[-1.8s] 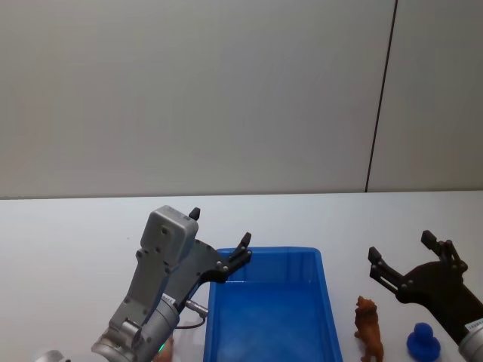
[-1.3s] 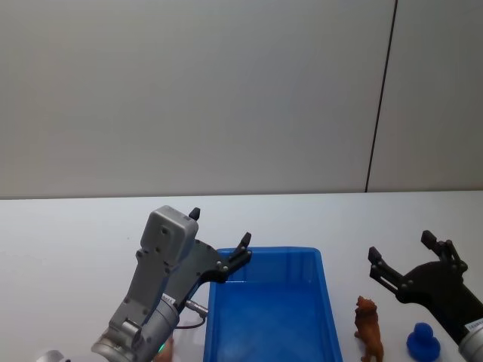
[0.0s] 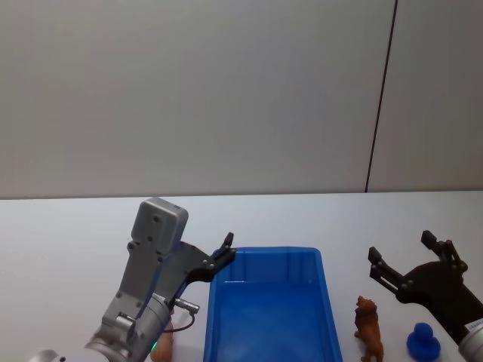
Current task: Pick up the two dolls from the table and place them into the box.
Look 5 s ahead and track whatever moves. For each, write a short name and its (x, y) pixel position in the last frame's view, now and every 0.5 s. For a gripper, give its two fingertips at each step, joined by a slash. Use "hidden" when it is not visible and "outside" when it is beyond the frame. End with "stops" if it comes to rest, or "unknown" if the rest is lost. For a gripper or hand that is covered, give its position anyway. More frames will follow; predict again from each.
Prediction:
pink toy pig: (162, 337) (162, 337) (162, 337) (162, 337) (162, 337) (161, 335) (159, 333) (165, 301) (185, 261) (224, 255) (261, 301)
robot's left gripper: (177, 217)/(227, 236) (151, 241)/(202, 256) (138, 273)/(189, 286) (137, 298)/(186, 310) (134, 317)/(183, 327) (141, 328)/(172, 334) (150, 334)/(167, 337) (154, 302)/(172, 306) (173, 258)/(191, 263) (212, 237)/(235, 246) (240, 232)/(283, 254)

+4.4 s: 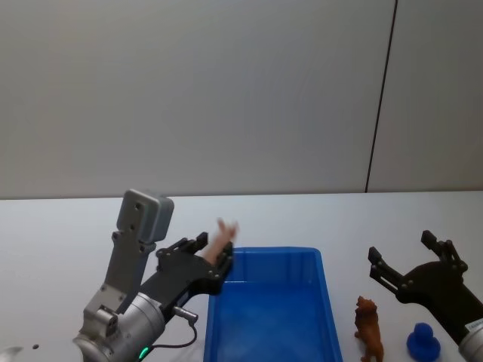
pink toy pig: (217, 246) (254, 292) (286, 332) stops
blue rubber duck: (423, 343) (423, 343) (423, 343) (423, 343) (423, 343) (423, 343) (423, 343) (423, 343) (423, 343) (422, 341) (419, 332)
robot's left gripper: (204, 239)/(223, 247) (237, 232)/(276, 252) (250, 231)/(295, 256) (255, 231)/(300, 256) (257, 231)/(301, 257) (257, 231)/(302, 257) (257, 231)/(302, 257) (257, 231)/(302, 257) (257, 231)/(302, 257) (257, 231)/(302, 257) (262, 233)/(297, 253)
robot's right gripper: (372, 252)/(422, 236) (372, 252)/(422, 236) (372, 252)/(422, 236) (372, 252)/(422, 236) (381, 259)/(431, 244) (409, 284)/(459, 273) (415, 310)/(462, 300) (403, 325)/(447, 313) (403, 328)/(435, 319) (407, 328)/(420, 324) (405, 322)/(413, 319)

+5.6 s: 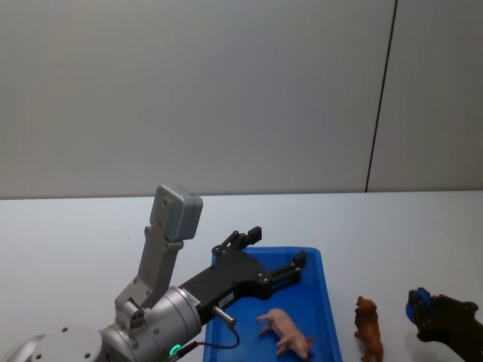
blue rubber duck: (421, 308) (423, 299) (425, 291) (422, 285) (406, 280) (386, 274) (358, 266) (334, 262) (313, 265) (303, 274) (293, 283)
robot's left gripper: (259, 232)/(300, 256) (257, 231)/(302, 257) (257, 231)/(302, 257) (247, 230)/(292, 254) (222, 230)/(268, 251) (203, 231)/(251, 249) (187, 233)/(236, 248) (171, 235)/(220, 248) (164, 237)/(214, 249) stops
robot's right gripper: (411, 295)/(416, 293) (414, 284)/(419, 282) (416, 278)/(421, 276) (414, 272)/(419, 270) (402, 267)/(407, 265) (377, 261)/(382, 259) (349, 254)/(354, 252) (323, 251)/(327, 248) (300, 254)/(308, 249) (278, 261)/(302, 243) (272, 267)/(307, 239)

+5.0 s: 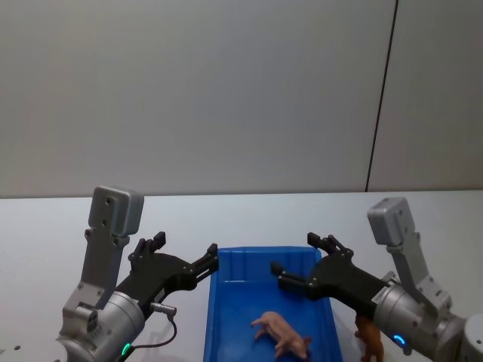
robot's right gripper: (272, 267)/(307, 239) (300, 262)/(338, 237) (331, 264)/(371, 243) (344, 285)/(385, 266) (351, 311)/(393, 294) (357, 326)/(396, 312) (365, 331)/(387, 324) (367, 329)/(378, 326) (376, 299)/(378, 299) (384, 274)/(385, 273) (381, 272)/(387, 270)

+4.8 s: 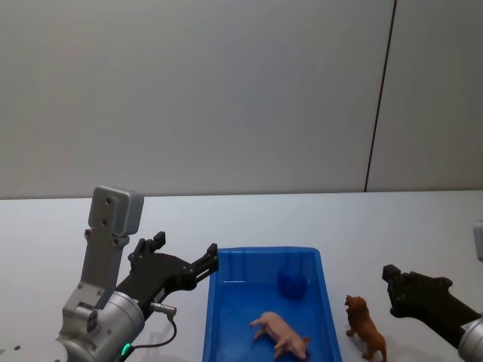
pink toy pig: (282, 335) (282, 335) (282, 335) (282, 335) (282, 335) (282, 335) (282, 335) (282, 335) (282, 335) (282, 335) (268, 354)
brown toy lion: (365, 327) (365, 327) (365, 327) (365, 327) (365, 327) (366, 322) (367, 310) (365, 286) (347, 265) (307, 259) (279, 317)
robot's right gripper: (385, 271)/(386, 271) (374, 278)/(390, 272) (365, 303)/(401, 290) (362, 324)/(405, 308) (361, 335)/(403, 320) (367, 343)/(393, 334) (375, 330)/(385, 326) (376, 299)/(386, 294) (357, 280)/(367, 275) (317, 273)/(327, 266) (294, 272)/(320, 255)

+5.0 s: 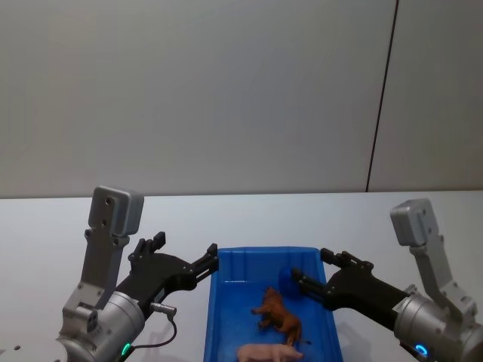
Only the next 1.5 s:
robot's right gripper: (294, 272)/(320, 255) (309, 262)/(347, 241) (336, 250)/(376, 231) (345, 246)/(386, 229)

